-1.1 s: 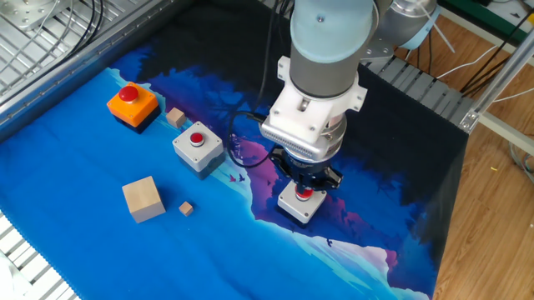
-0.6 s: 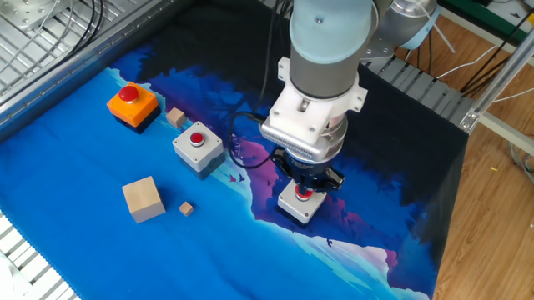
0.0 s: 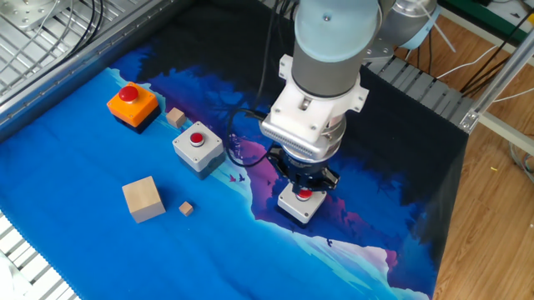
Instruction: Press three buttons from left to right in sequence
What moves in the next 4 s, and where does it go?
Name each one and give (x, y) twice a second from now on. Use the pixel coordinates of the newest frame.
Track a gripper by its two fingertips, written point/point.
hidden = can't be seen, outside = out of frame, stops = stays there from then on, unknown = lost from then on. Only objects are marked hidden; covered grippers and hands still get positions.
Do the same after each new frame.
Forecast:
gripper: (301, 187)/(301, 187) (304, 184)/(303, 184) (309, 184)/(308, 183) (310, 184)/(310, 184) (310, 185)/(309, 185) (309, 187)/(308, 187) (310, 188)/(309, 188) (311, 182)/(310, 181) (280, 185)/(279, 185)

